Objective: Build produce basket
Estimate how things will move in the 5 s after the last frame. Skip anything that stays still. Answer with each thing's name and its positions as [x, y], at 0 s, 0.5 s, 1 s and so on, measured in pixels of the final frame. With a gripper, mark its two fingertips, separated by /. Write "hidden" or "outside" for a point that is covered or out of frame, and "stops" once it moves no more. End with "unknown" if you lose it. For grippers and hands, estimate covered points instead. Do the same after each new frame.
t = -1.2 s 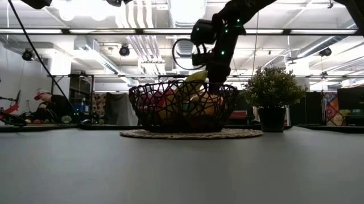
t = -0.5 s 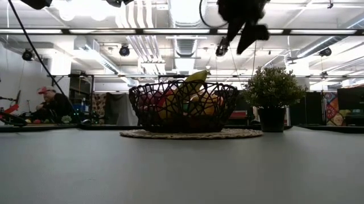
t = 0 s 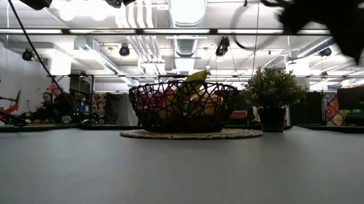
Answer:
watermelon slice: hidden hidden hidden hidden [344, 114] [284, 82] [224, 74] [189, 79] [194, 90] stops
robot's left gripper: outside outside outside outside outside outside outside outside outside outside [92, 21]/[88, 21]
robot's right gripper: [347, 56]/[361, 65] outside outside outside outside [260, 33]/[263, 36] [212, 46]/[215, 48] [193, 68]/[198, 70] [207, 56]/[216, 60] [237, 33]/[236, 38] [253, 41]/[252, 43]

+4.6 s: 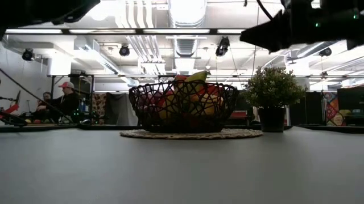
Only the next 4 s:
robot's left gripper: [101, 0]/outside [90, 22]/[86, 21] [93, 32]/[89, 29] [95, 38]/[90, 35] [97, 44]/[92, 41] [98, 48]/[93, 47] [99, 52]/[93, 51] [99, 55]/[94, 55] [99, 55]/[94, 55]
robot's right gripper: [241, 34]/[240, 37] [258, 44]/[257, 46] [286, 20]/[284, 21] [286, 38]/[285, 39] [285, 60]/[284, 62] stops

